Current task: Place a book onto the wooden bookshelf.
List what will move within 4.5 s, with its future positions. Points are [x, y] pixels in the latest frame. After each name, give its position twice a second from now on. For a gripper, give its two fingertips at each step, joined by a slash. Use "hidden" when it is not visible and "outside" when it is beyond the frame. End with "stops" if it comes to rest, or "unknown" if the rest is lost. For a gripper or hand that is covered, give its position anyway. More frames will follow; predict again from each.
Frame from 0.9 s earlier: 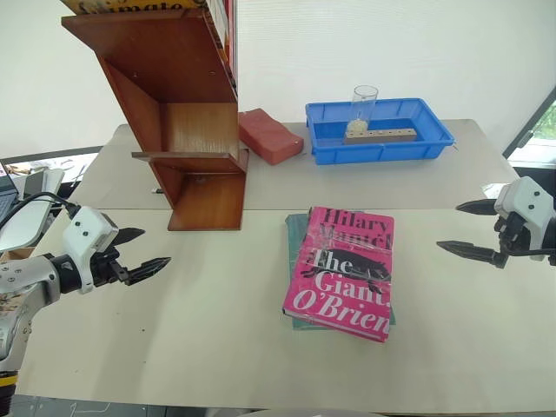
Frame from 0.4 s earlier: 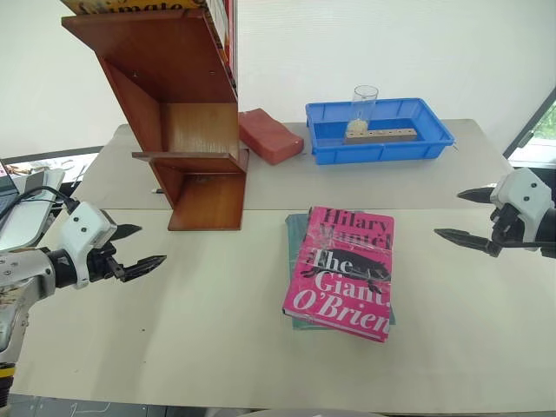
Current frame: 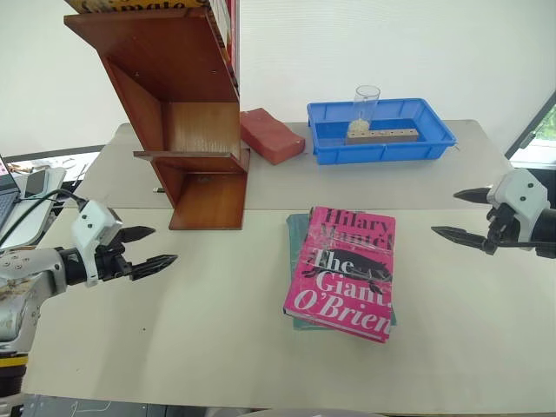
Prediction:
pink book: [343, 268] [343, 268] [332, 269] [316, 264] [301, 248] [345, 86] [239, 124] [195, 140] [192, 139] [190, 139]
left gripper: [156, 229]/[178, 256] [250, 249]/[261, 253] [288, 253]/[295, 253] [287, 254]/[291, 251] [283, 246]/[285, 242] [318, 106]/[334, 124] [233, 123]/[238, 142] [191, 128]/[193, 153] [134, 124]/[152, 167] [103, 144]/[129, 191]
right gripper: [453, 195]/[431, 228] [417, 248]/[417, 248] [376, 248]/[376, 250] [361, 247]/[361, 249] [362, 241]/[362, 242] [393, 209]/[393, 211] [368, 170]/[368, 172] [358, 154]/[358, 157] [371, 156]/[371, 158] [384, 157]/[384, 160]

